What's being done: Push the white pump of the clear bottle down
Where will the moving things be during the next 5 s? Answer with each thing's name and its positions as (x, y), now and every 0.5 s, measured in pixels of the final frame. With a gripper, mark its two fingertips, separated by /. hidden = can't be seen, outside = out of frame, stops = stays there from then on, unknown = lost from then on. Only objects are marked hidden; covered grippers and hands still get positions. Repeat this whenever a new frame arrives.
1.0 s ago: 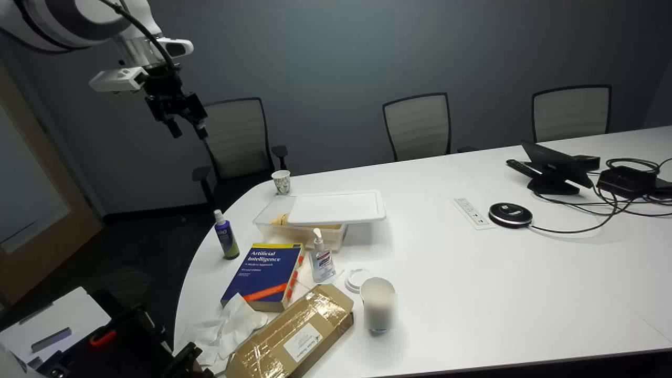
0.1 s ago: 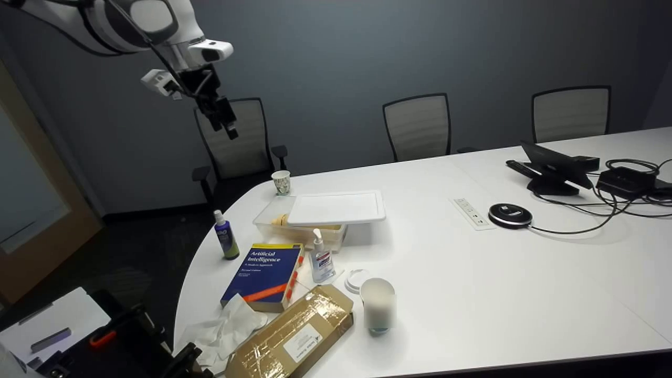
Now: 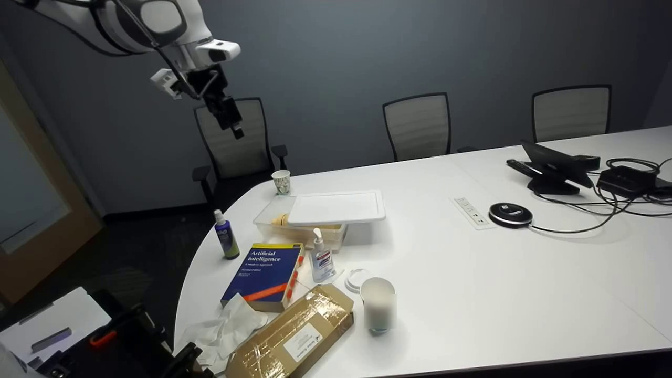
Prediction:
gripper: (241, 137)/(227, 128) (287, 150)/(283, 138) (291, 176)/(300, 162) (290, 203)/(303, 192) (302, 206)/(304, 204) (310, 217)/(310, 216) (315, 219)/(315, 219) (316, 224)/(316, 224) (317, 230)/(317, 229) stops

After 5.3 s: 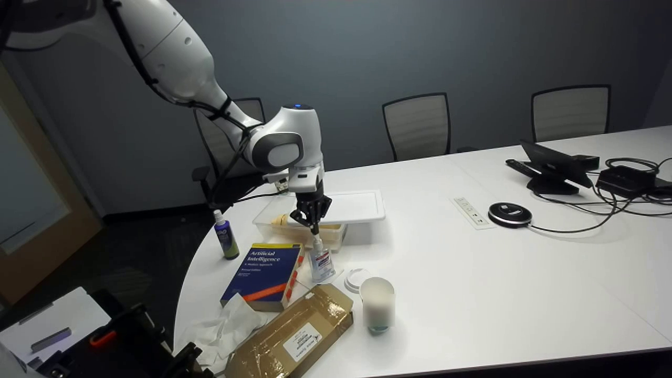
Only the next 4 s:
gripper: (316, 232)/(316, 232) (315, 234)/(315, 234) (316, 234)/(316, 234) (317, 232)/(317, 232) (317, 229)/(317, 229) (316, 226)/(316, 226) (317, 212)/(317, 212) (311, 187)/(318, 181) (298, 175)/(316, 160)

